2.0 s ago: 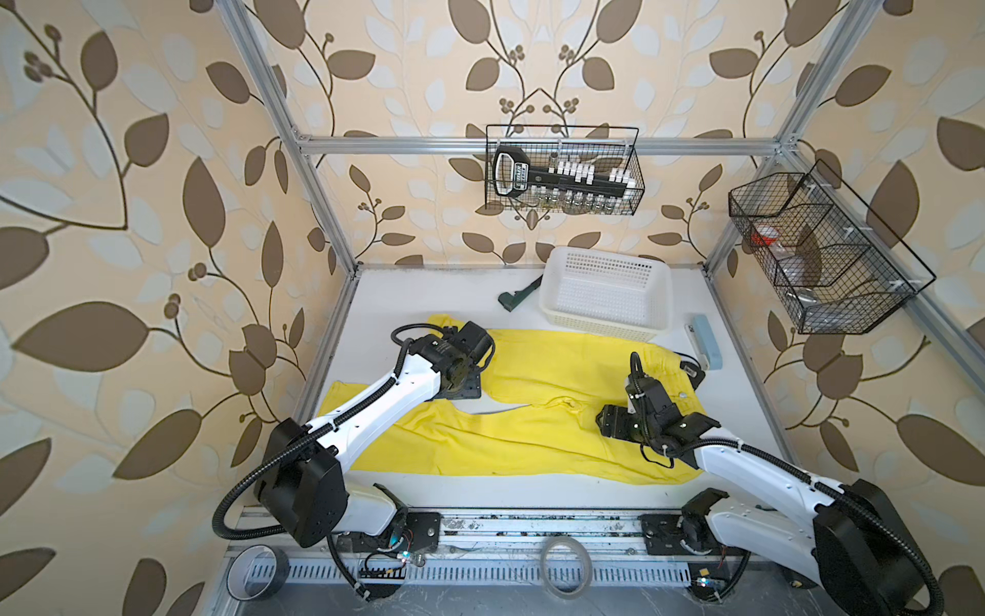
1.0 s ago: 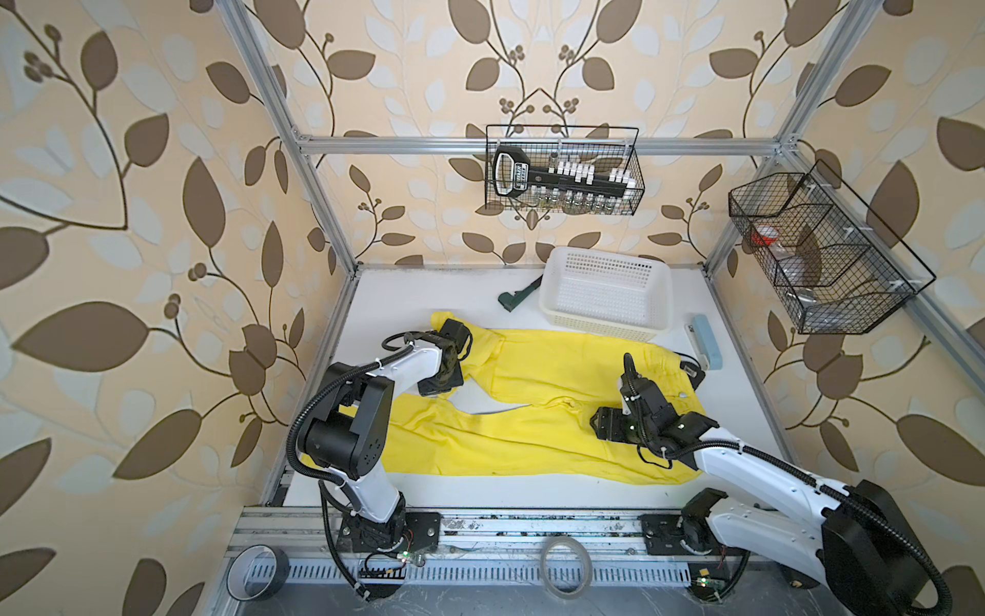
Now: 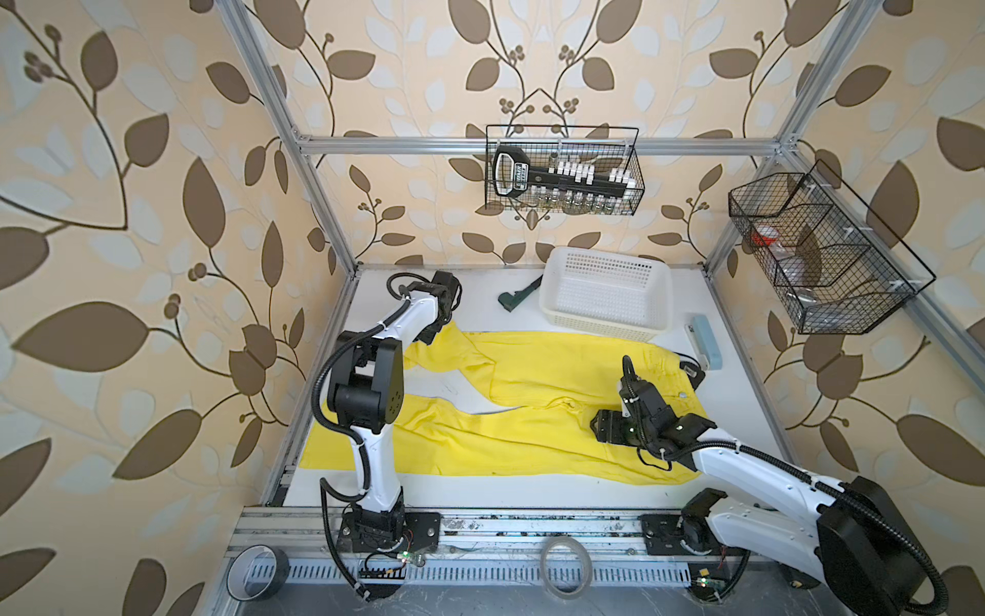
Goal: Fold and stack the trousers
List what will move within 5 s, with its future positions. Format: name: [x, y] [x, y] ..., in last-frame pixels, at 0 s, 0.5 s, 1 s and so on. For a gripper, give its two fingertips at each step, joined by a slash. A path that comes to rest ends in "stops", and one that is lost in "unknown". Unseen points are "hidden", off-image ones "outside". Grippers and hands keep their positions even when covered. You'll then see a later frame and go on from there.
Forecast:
left gripper: [422, 342]/[429, 340] [399, 339]/[417, 337] [389, 359]/[413, 350] [389, 371]/[414, 355] [394, 356]/[416, 340] [397, 356]/[414, 343] [395, 356]/[409, 347] [389, 358]/[399, 351] [383, 357]/[391, 353] [381, 345]/[388, 340] [380, 334]/[387, 330]

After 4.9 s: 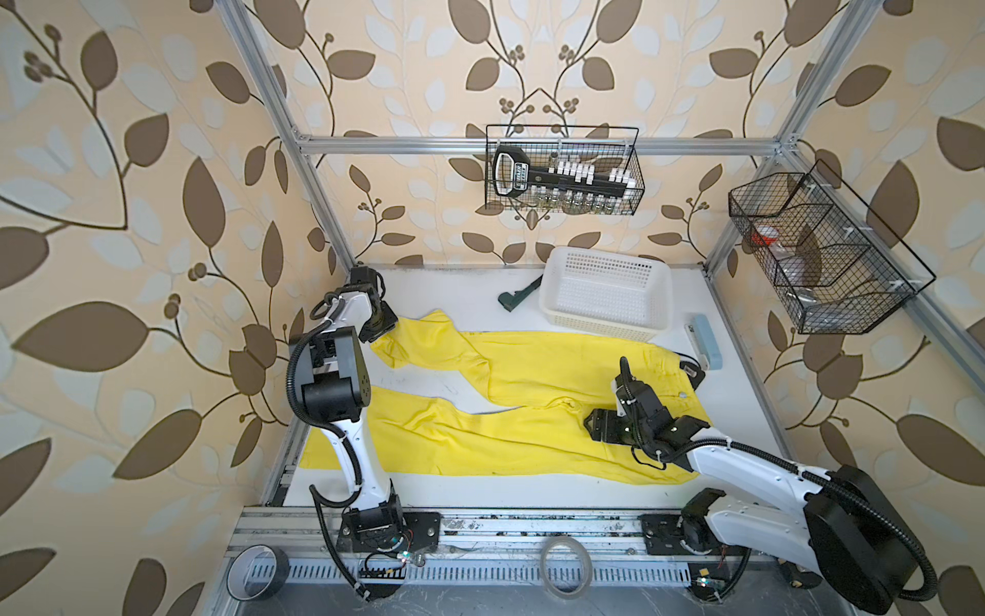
left gripper: [380, 334]/[386, 330] [381, 334]/[387, 329] [378, 332]/[384, 328] [374, 330]/[382, 326] [367, 336]/[376, 333] [363, 344]/[374, 341] [365, 358]/[385, 351] [347, 364]/[366, 350] [349, 371]/[365, 357] [353, 375]/[374, 360] [381, 368]/[416, 350]
right gripper: [585, 431]/[586, 416] [584, 429]/[586, 413] [581, 416]/[582, 400] [577, 403]/[579, 387] [589, 399]/[590, 382] [600, 396]/[602, 379] [609, 395]/[610, 379] [607, 394]/[608, 377] [611, 391]/[613, 375] [624, 383]/[628, 366] [635, 358]/[641, 341]

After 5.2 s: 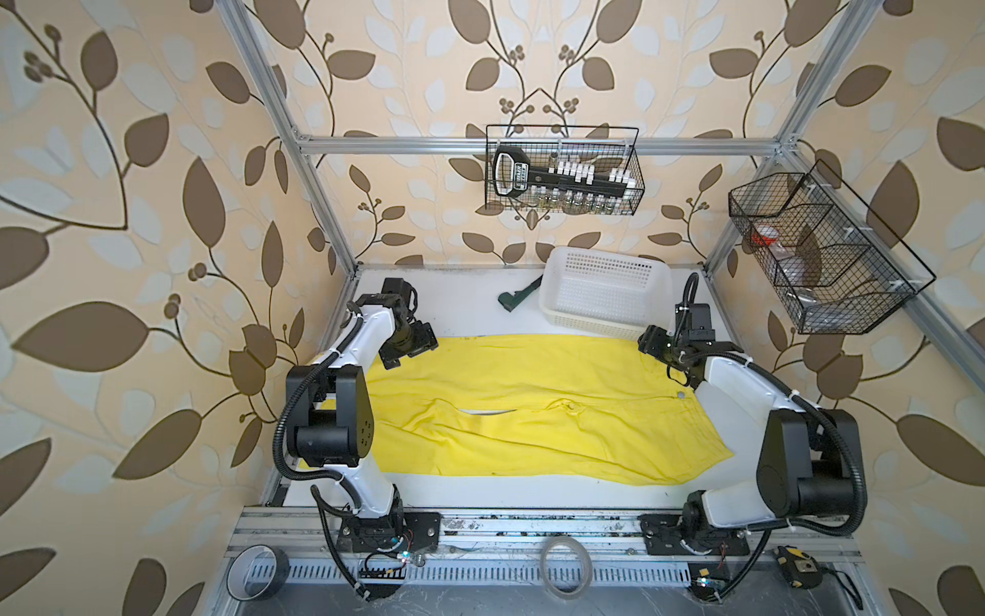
yellow trousers: [516, 408] [516, 408] [516, 408] [515, 409] [514, 410] [513, 409] [512, 408] [512, 408] [513, 408] [516, 405] [526, 390]
left gripper: [392, 365]/[433, 346] [400, 373]/[440, 352] [372, 363]/[408, 335] [358, 355]/[389, 329] [350, 351]/[375, 329] [349, 347]/[367, 334] [355, 343]/[367, 335] [360, 334]/[368, 330] [366, 340]/[372, 335] [362, 336]/[368, 331] [359, 294]/[366, 288]
right gripper: [639, 348]/[646, 331] [636, 328]/[644, 311] [637, 330]/[645, 311] [642, 350]/[649, 332] [640, 352]/[649, 336] [632, 341]/[642, 329] [633, 340]/[641, 331] [637, 342]/[643, 336] [642, 343]/[648, 336] [657, 339]/[663, 333] [677, 330]/[682, 323]

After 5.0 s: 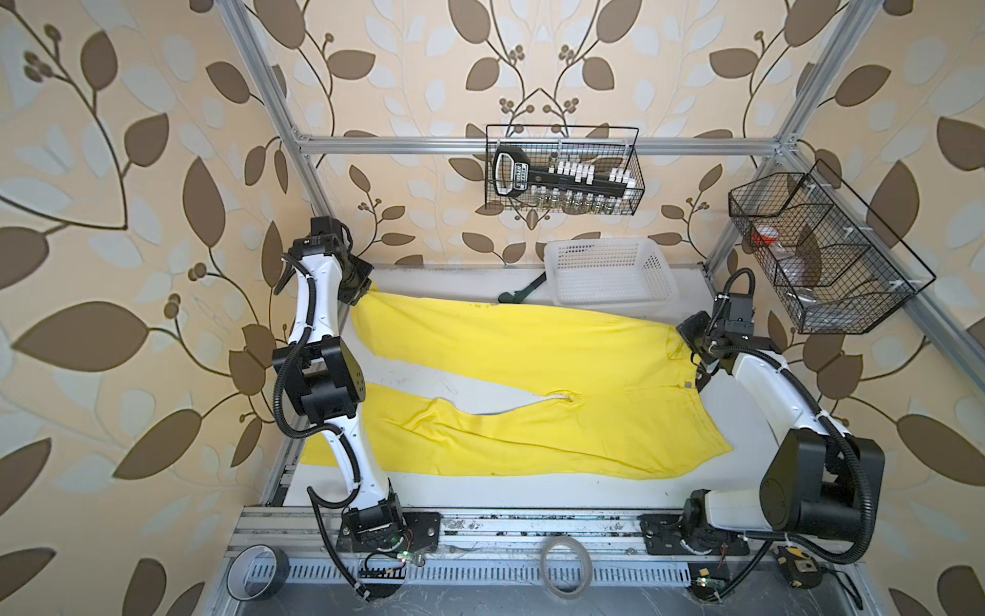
yellow trousers: [526, 390] [528, 362] [523, 373] [512, 403] [520, 407] [520, 408] [520, 408] [520, 409] [522, 413] [528, 413] [533, 413]
left gripper: [359, 294]/[366, 288] [359, 256]/[365, 249] [360, 297]/[366, 291] [348, 371]/[354, 365] [362, 400]/[368, 394] [363, 419]/[369, 413] [361, 421]/[367, 414] [360, 422]/[366, 414] [363, 419]/[376, 404] [377, 420]/[401, 394] [386, 415]/[418, 384]
right gripper: [677, 330]/[682, 323] [685, 296]/[689, 290] [694, 319]/[699, 313] [696, 367]/[700, 360] [689, 410]/[694, 403] [689, 411]/[694, 405] [677, 399]/[683, 392] [671, 402]/[677, 395] [658, 416]/[664, 407] [611, 419]/[617, 407] [576, 422]/[582, 407]

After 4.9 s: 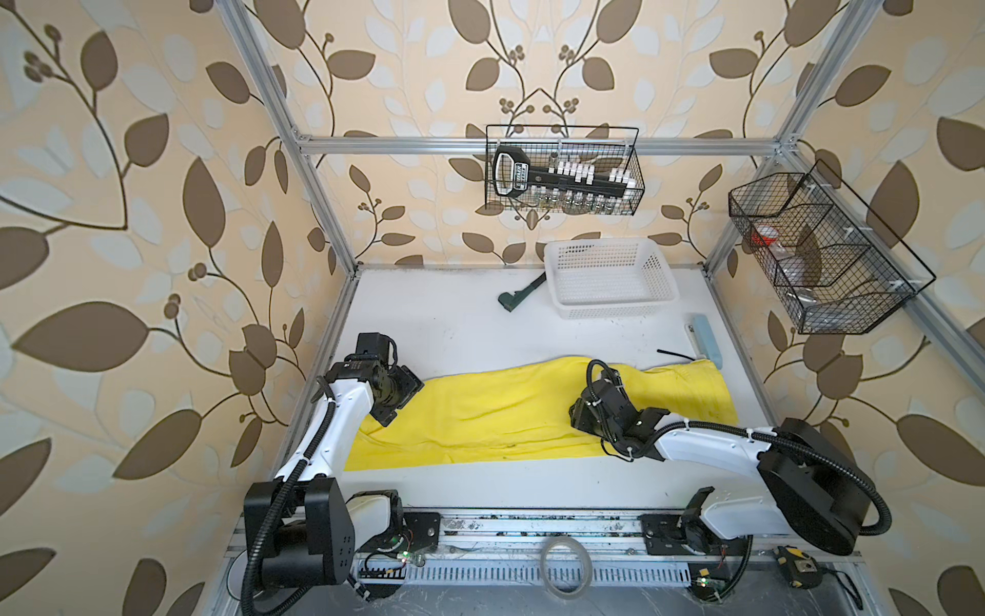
left gripper: [388, 420]/[420, 387] [378, 394]/[409, 374] [375, 382]/[405, 372] [382, 386]/[411, 380] [386, 390]/[402, 387] [366, 385]/[375, 382] [348, 388]/[357, 383] [342, 398]/[358, 386] [346, 409]/[364, 394] [345, 414]/[363, 400] [345, 413]/[357, 403]
right gripper: [573, 422]/[579, 407] [590, 422]/[597, 407] [597, 418]/[604, 402] [589, 412]/[595, 396] [586, 411]/[592, 394] [589, 411]/[595, 394] [592, 413]/[598, 396] [597, 413]/[603, 396] [578, 423]/[583, 406] stops

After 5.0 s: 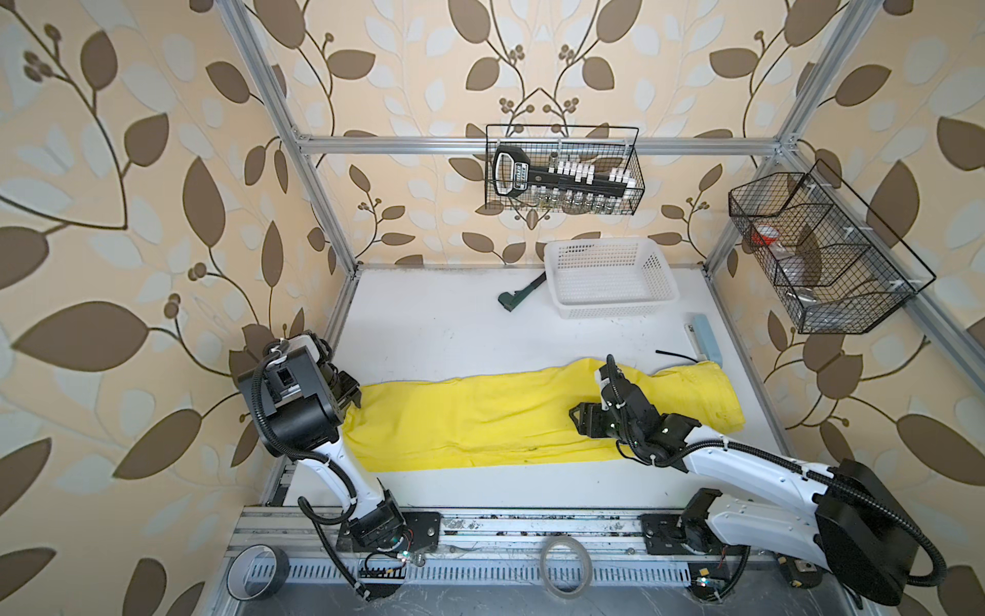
yellow trousers: [531, 417] [531, 417] [520, 408] [529, 408] [560, 408] [568, 407] stops
left gripper: [345, 413]/[357, 403] [346, 410]/[354, 403] [319, 374]/[326, 368] [357, 368]/[365, 362] [429, 379]/[437, 373] [479, 377]/[486, 371] [511, 377]/[519, 371] [524, 378]/[536, 370] [511, 379]/[544, 366] [455, 401]/[491, 380] [462, 411]/[497, 392]
right gripper: [571, 425]/[576, 408] [576, 423]/[580, 407] [569, 430]/[574, 413] [565, 428]/[569, 411] [591, 416]/[596, 399] [593, 425]/[597, 408] [593, 425]/[597, 408] [593, 425]/[597, 408] [597, 419]/[595, 398] [567, 427]/[557, 404] [568, 433]/[559, 414]

